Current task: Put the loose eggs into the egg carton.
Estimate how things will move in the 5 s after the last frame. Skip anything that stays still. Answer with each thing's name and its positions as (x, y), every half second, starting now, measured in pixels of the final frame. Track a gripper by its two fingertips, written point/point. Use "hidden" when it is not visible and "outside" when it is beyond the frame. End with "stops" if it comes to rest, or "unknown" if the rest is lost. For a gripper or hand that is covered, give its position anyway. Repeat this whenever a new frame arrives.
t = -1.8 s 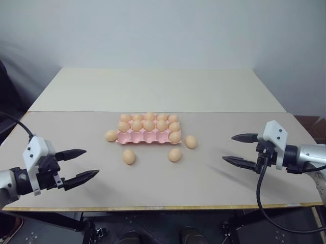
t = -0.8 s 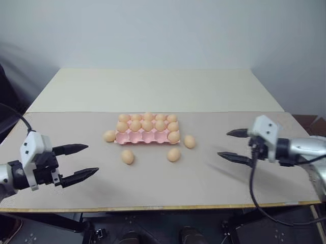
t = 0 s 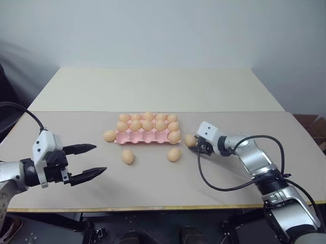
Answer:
brown egg: (191, 141) (185, 129) (184, 127) (185, 131) (185, 135) (179, 131) (166, 126) (160, 135) stops
left gripper: (97, 146)/(107, 168) (96, 146)/(107, 167) (96, 147)/(107, 168) (95, 147)/(106, 169) (94, 148)/(105, 169) (95, 147)/(106, 169) (96, 147)/(107, 168) (97, 147)/(108, 168) (85, 148)/(95, 170) (82, 148)/(92, 169) (87, 148)/(96, 169)
right gripper: (194, 136)/(187, 147) (197, 138)/(194, 142) (197, 129)/(189, 146) (193, 131)/(186, 145) (190, 132)/(183, 144) (181, 126)/(176, 136) (169, 121)/(162, 131) (167, 120)/(160, 136) (204, 131)/(200, 155) (202, 142)/(200, 167) (179, 145)/(175, 166)

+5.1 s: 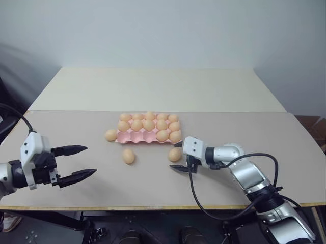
brown egg: (175, 155) (167, 150) (153, 134) (147, 134) (147, 136) (147, 136) (150, 135) stops
brown egg: (129, 156) (127, 156) (126, 157) (126, 157) (126, 157) (126, 157) (129, 156) (129, 155) (125, 148) (132, 130) (138, 135)
left gripper: (88, 148)/(97, 169) (88, 149)/(98, 170) (88, 148)/(98, 170) (88, 150)/(98, 171) (79, 149)/(91, 168) (78, 147)/(89, 166) (108, 141)/(121, 157) (124, 147)/(136, 160) (122, 143)/(132, 153) (128, 122)/(139, 132) (120, 120)/(133, 136)
right gripper: (174, 145)/(169, 166) (167, 141)/(163, 157) (154, 127)/(148, 139) (155, 115)/(146, 133) (197, 132)/(193, 155) (211, 138)/(208, 162) (210, 139)/(208, 164) (209, 140)/(207, 165) (210, 139)/(206, 164) stops

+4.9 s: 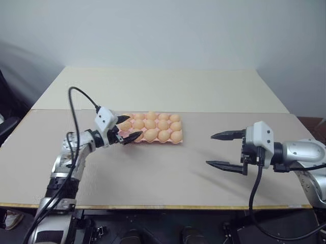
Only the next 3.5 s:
brown egg: hidden (114, 134) (114, 134) (114, 134) (113, 134) (113, 134) (116, 132) (122, 129)
left gripper: (130, 116)/(143, 132) (79, 135)/(92, 154) (69, 136)/(85, 154) (98, 127)/(111, 138) (103, 128)/(115, 138) (108, 129)/(118, 138) (114, 127)/(123, 136) (120, 124)/(128, 134)

